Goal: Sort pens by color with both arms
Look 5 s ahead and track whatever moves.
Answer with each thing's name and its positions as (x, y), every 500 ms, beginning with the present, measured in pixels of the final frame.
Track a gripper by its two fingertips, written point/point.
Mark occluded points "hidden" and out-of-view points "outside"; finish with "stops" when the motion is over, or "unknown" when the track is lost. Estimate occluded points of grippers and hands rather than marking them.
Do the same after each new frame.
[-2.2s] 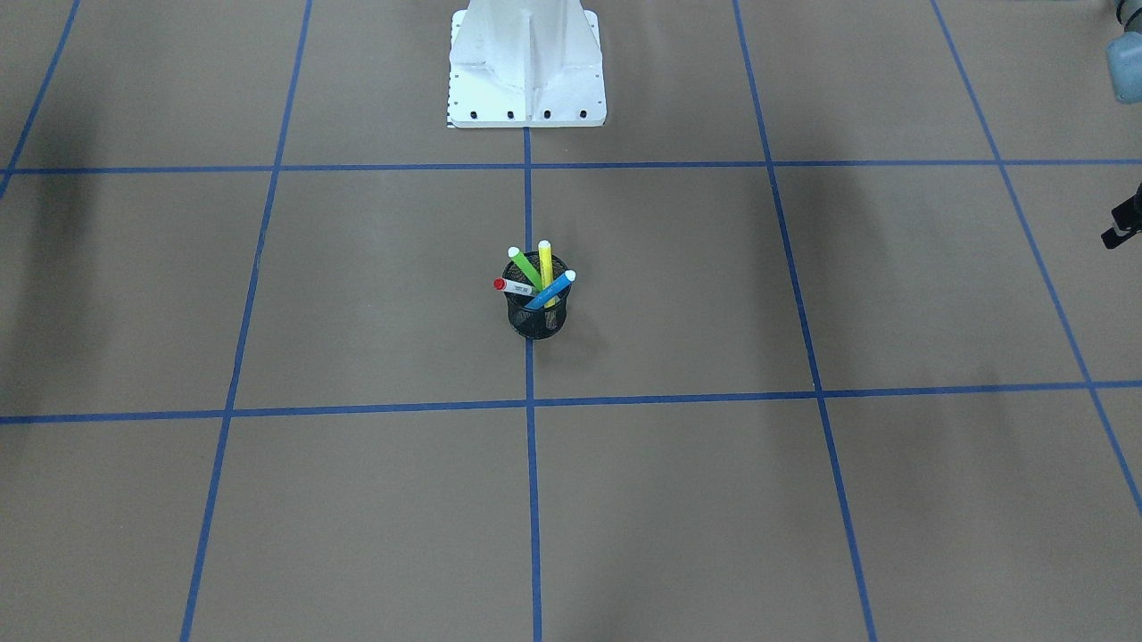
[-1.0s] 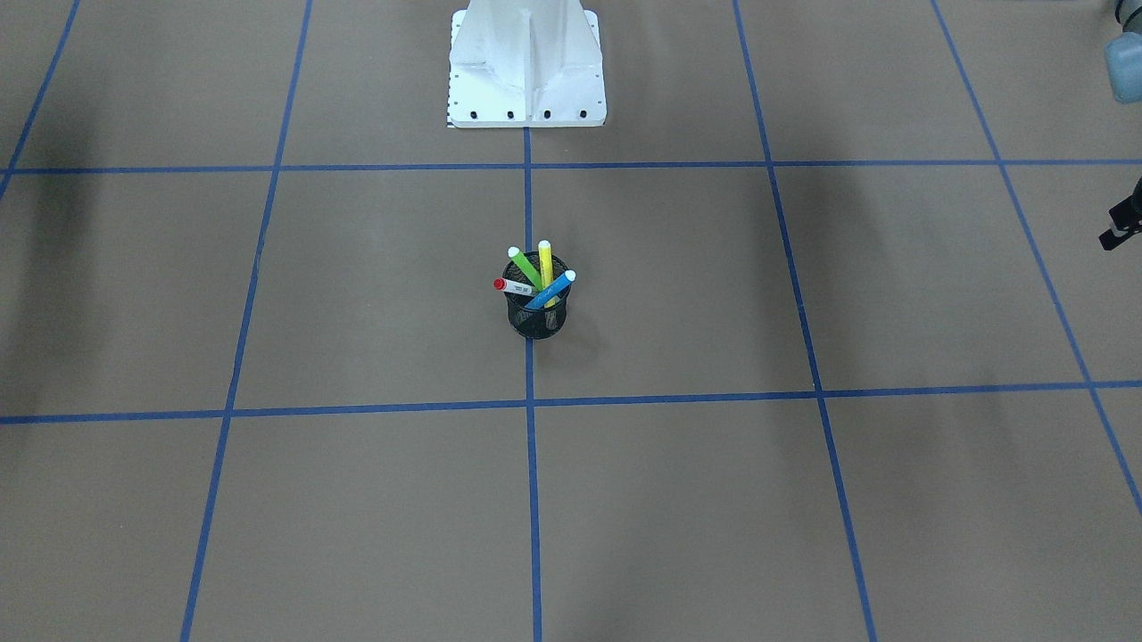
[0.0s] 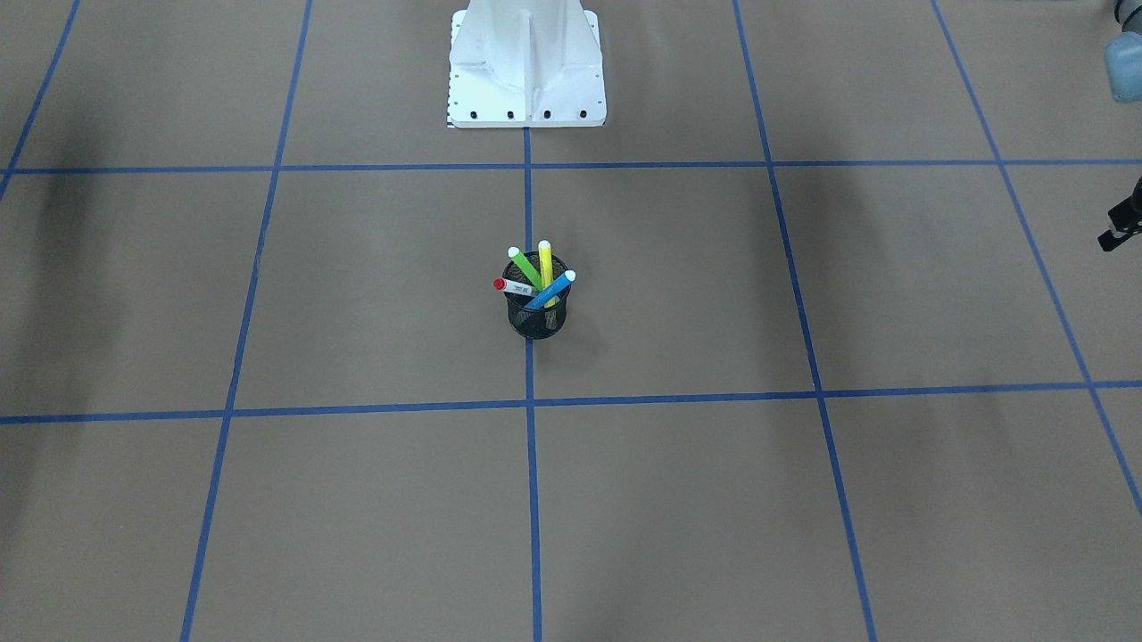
robot's right gripper: outside (100, 265)/(31, 276) (347, 273)/(281, 272) (512, 249)/(441, 244) (609, 274)/(544, 265) (598, 269)/(544, 263) (591, 273)/(545, 270) (587, 272)/(552, 270) (582, 270)/(547, 269) (575, 274)/(544, 274) (575, 280)/(549, 281)

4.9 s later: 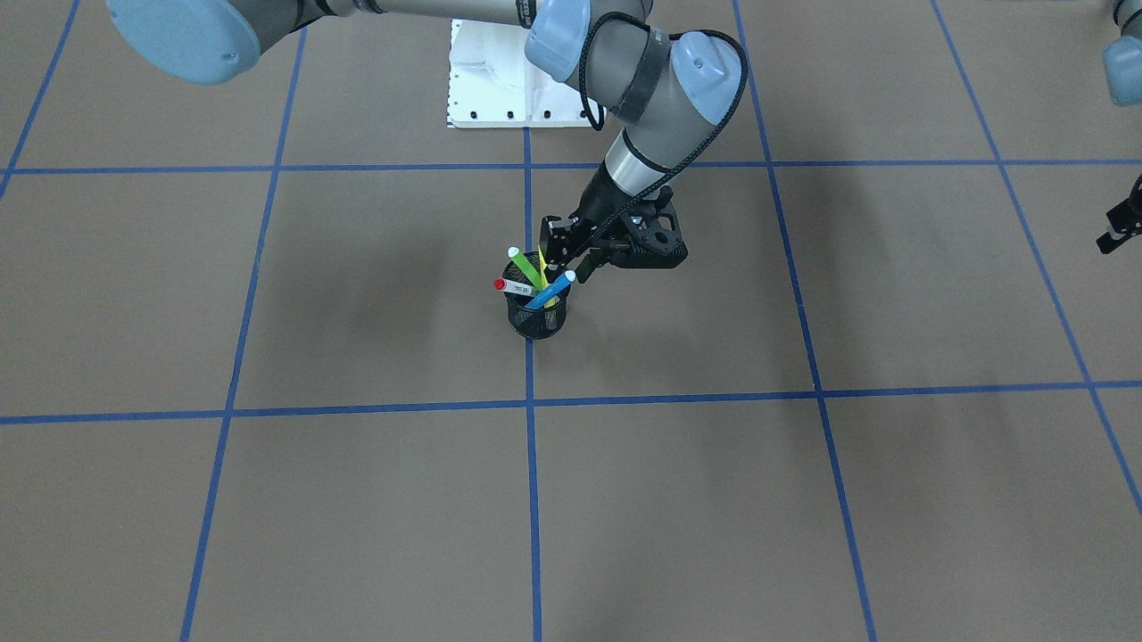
blue pen: (544, 298) (547, 296) (549, 294) (554, 291) (558, 298) (496, 410) (434, 522) (418, 559) (435, 541) (452, 524) (465, 517)
robot's left gripper: outside/(1103, 250) outside/(1103, 249) outside/(1103, 249) outside/(1103, 249) outside/(1103, 250) outside/(1103, 249) outside/(1103, 249) outside/(1103, 248) outside/(1103, 249) outside/(1103, 249) (1106, 282)/(1045, 283)
robot's right gripper: (575, 279)/(547, 279) (574, 282)/(551, 283) (568, 282)/(557, 282) (580, 267)/(566, 268) (584, 271)/(568, 271) (505, 404)/(487, 404) (420, 521)/(402, 521) (432, 532)/(415, 533) (442, 505)/(426, 506) (452, 492)/(402, 496) (451, 439)/(374, 451)

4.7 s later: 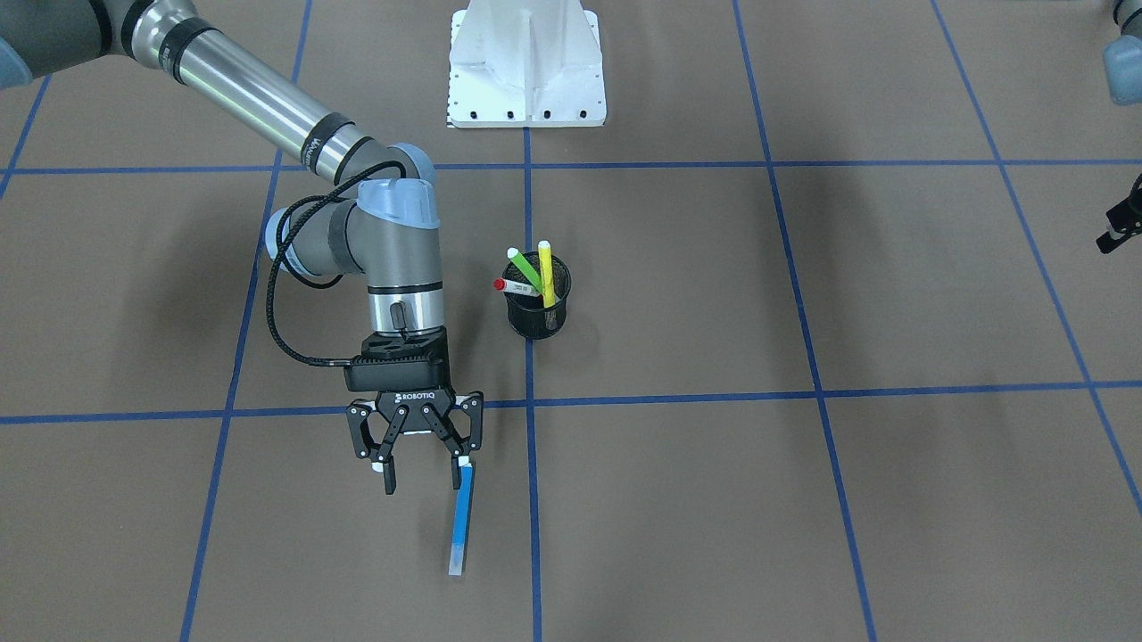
red and white marker: (525, 291) (525, 291) hidden hidden (525, 291) (524, 291) (524, 291) (523, 291) (520, 287) (516, 278) (511, 270)
robot's left gripper: outside/(1097, 255) (1011, 303)/(951, 308) (786, 293)/(718, 308) (599, 279)/(524, 299) (534, 296)/(465, 317) (532, 281)/(477, 298) (523, 281)/(488, 292) (520, 284)/(492, 292) (519, 287)/(498, 293) (502, 275)/(489, 279) (498, 244)/(483, 248)
robot's right gripper: (460, 472)/(385, 479) (399, 418)/(322, 432) (183, 395)/(106, 407) (74, 380)/outside (65, 380)/outside (66, 381)/outside (65, 383)/outside stops

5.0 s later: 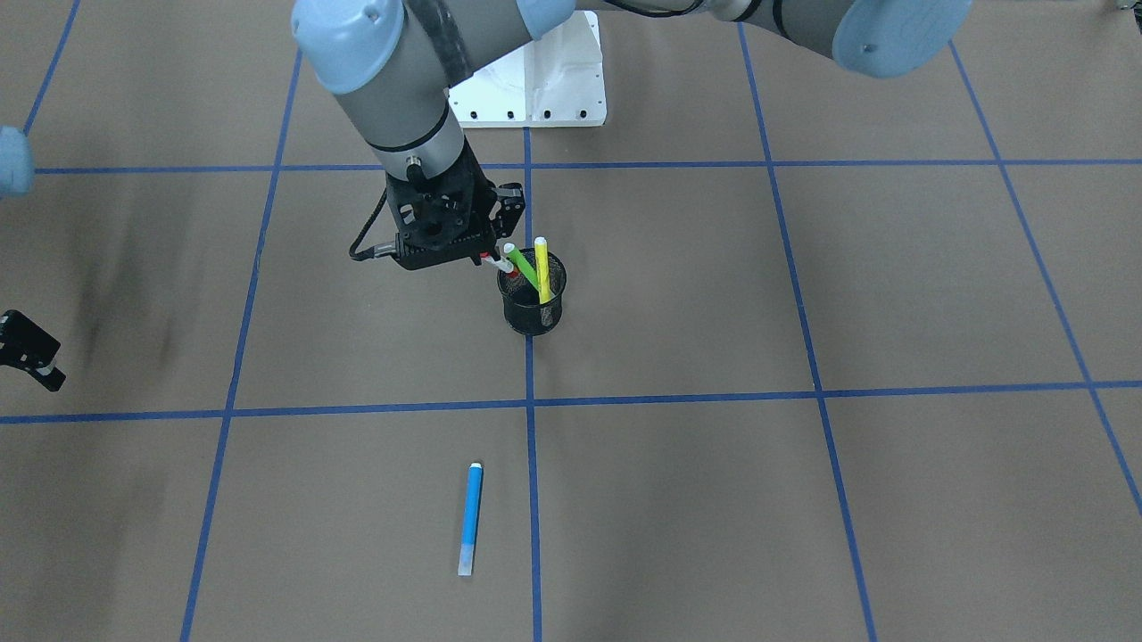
red and white marker: (510, 269) (528, 362) (536, 449) (525, 510) (520, 511) stops
robot's left gripper: (500, 245)/(485, 249) (542, 323)/(525, 325) (554, 425)/(539, 427) (539, 481)/(526, 485) (533, 497)/(520, 502) (529, 494)/(513, 499) (521, 462)/(455, 471) (624, 417)/(553, 421) (774, 370)/(707, 368) (836, 357)/(774, 355) (862, 352)/(803, 351)
robot's right gripper: (58, 388)/outside (61, 389)/outside (77, 384)/(4, 396) (83, 379)/(11, 391) (85, 379)/(13, 391) (86, 379)/(13, 391) (94, 381)/(22, 392) (207, 390)/(144, 391) (372, 350)/(318, 345) (489, 285)/(433, 279) (516, 258)/(465, 257)

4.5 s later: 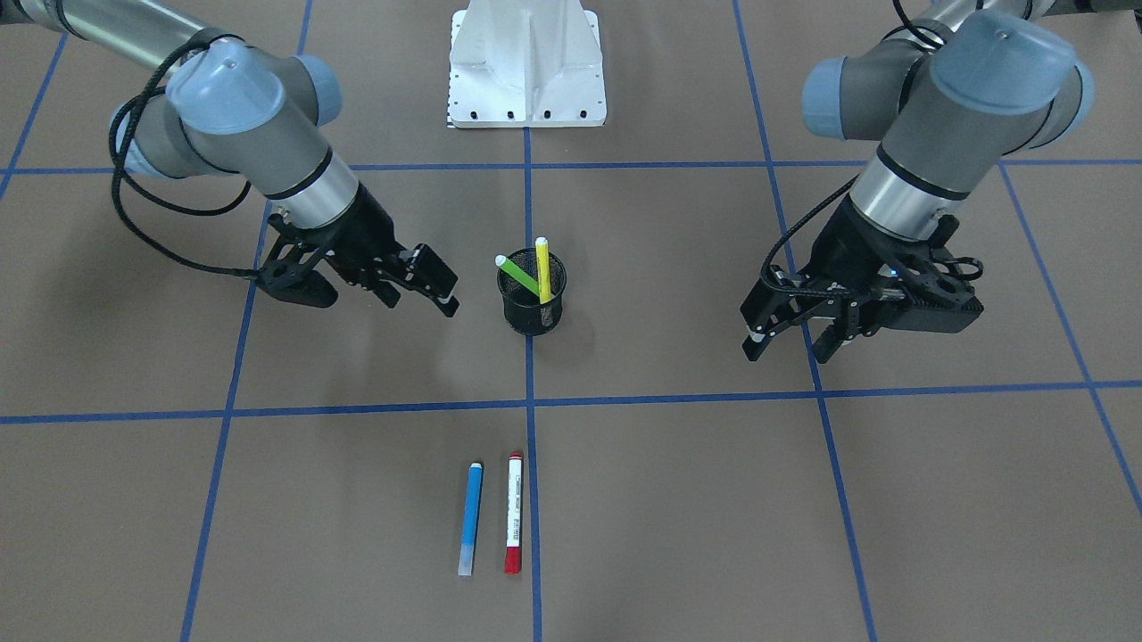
robot's left gripper: (832, 358)/(769, 355) (862, 352)/(803, 351) stops
robot's right gripper: (484, 289)/(429, 282) (515, 258)/(463, 258) (520, 258)/(480, 259) (523, 265)/(485, 267) (523, 270)/(486, 272) (523, 270)/(489, 272) (524, 269)/(491, 270) (524, 267)/(496, 268) (519, 266)/(503, 267) (518, 263)/(507, 263) (508, 258)/(496, 258)

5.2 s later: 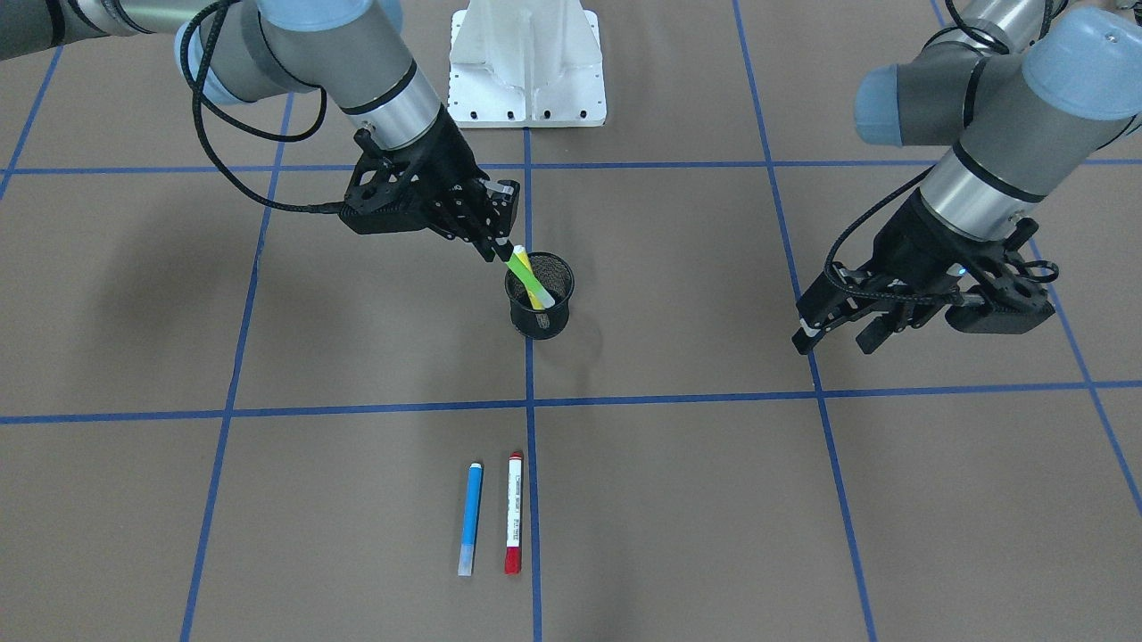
green pen: (528, 278) (542, 365) (555, 453) (562, 496) (567, 528) (569, 532) (574, 530) (594, 520) (604, 516) stops
robot's left gripper: (859, 350)/(800, 350) (860, 351)/(800, 351) (858, 349)/(798, 348) (857, 347)/(797, 346) (857, 347)/(798, 346) (857, 348)/(798, 347) (856, 348)/(797, 347) (858, 350)/(798, 349) (856, 353)/(797, 353) (827, 350)/(768, 354) (690, 310)/(627, 325)
robot's right gripper: (502, 256)/(489, 256) (493, 302)/(479, 301) (545, 422)/(530, 417) (585, 491)/(570, 487) (576, 501)/(562, 497) (569, 505)/(556, 501) (578, 499)/(564, 495) (600, 492)/(569, 485) (607, 467)/(574, 464) (477, 434)/(437, 435) (315, 393)/(259, 394)

